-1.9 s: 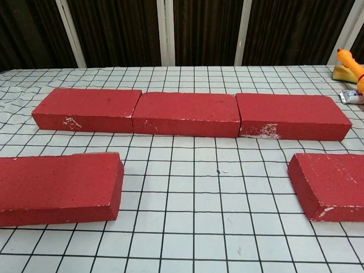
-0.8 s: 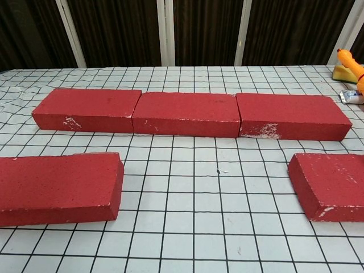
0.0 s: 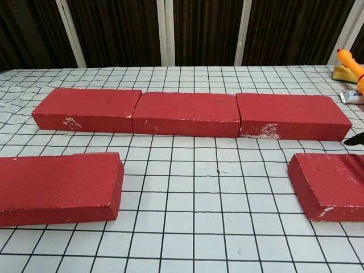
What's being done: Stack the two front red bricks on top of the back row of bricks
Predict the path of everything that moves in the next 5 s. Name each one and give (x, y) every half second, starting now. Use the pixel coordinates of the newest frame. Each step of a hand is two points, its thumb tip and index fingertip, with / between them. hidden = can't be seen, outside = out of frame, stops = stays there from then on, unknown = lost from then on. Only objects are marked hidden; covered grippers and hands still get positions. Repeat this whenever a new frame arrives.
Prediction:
red brick with chipped white corner: (334, 186) (334, 186) (334, 186) (335, 186) (334, 183) (328, 136) (297, 90) (268, 86) (252, 94) (246, 92) (245, 95)
right robot hand: (363, 202)/(344, 143) (363, 206)/(336, 145) (363, 212)/(326, 149) (363, 214)/(323, 152) (363, 207)/(322, 151) (358, 156)/(313, 108) (294, 104)/(262, 65) (256, 97)/(234, 64) (239, 106)/(221, 76) (233, 104)/(217, 72) (231, 106)/(216, 75)

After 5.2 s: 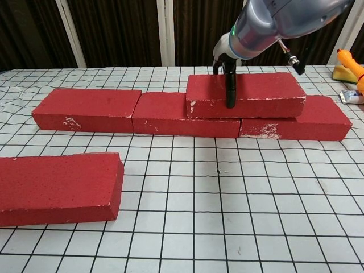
right robot hand: (230, 107)/(216, 76) (226, 110)/(211, 78) (225, 110)/(210, 78) (223, 107)/(209, 72) (251, 91)/(230, 51) (288, 72)/(259, 24) outside outside outside outside outside
left robot hand: outside outside outside outside outside outside outside outside (6, 193)/(42, 132) (20, 216)/(72, 150) (23, 217)/(72, 153)

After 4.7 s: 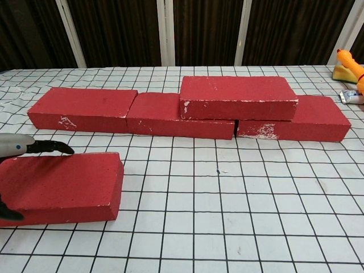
red brick: (59, 189) (58, 189) (57, 184) (66, 134) (71, 69) (90, 63) (104, 70) (110, 80) (116, 87) (120, 88) (123, 89)
left robot hand: (23, 218)/(74, 152) (23, 217)/(71, 154) (25, 210)/(68, 151) (39, 156)/(81, 101) (53, 84)/(89, 40) (77, 75)/(108, 39) (92, 79)/(119, 47) (98, 89)/(126, 58) (104, 95)/(133, 65) (108, 96)/(137, 67) (111, 97)/(140, 68)

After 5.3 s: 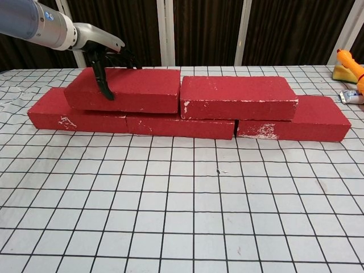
red brick: (124, 90) (126, 93) (125, 94) (126, 94) (128, 94) stops
left robot hand: (113, 99)/(141, 69) (114, 101)/(143, 72) (114, 102)/(142, 73) (114, 103)/(143, 73) (116, 103)/(145, 73) (116, 103)/(145, 73) (117, 103)/(146, 73) (119, 103)/(148, 73) (121, 103)/(150, 72) (119, 102)/(148, 71) (115, 100)/(146, 69)

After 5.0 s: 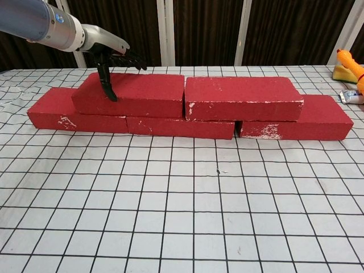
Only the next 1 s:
left robot hand: (115, 100)/(146, 69) (95, 85)/(125, 49) (7, 93)/(33, 38)

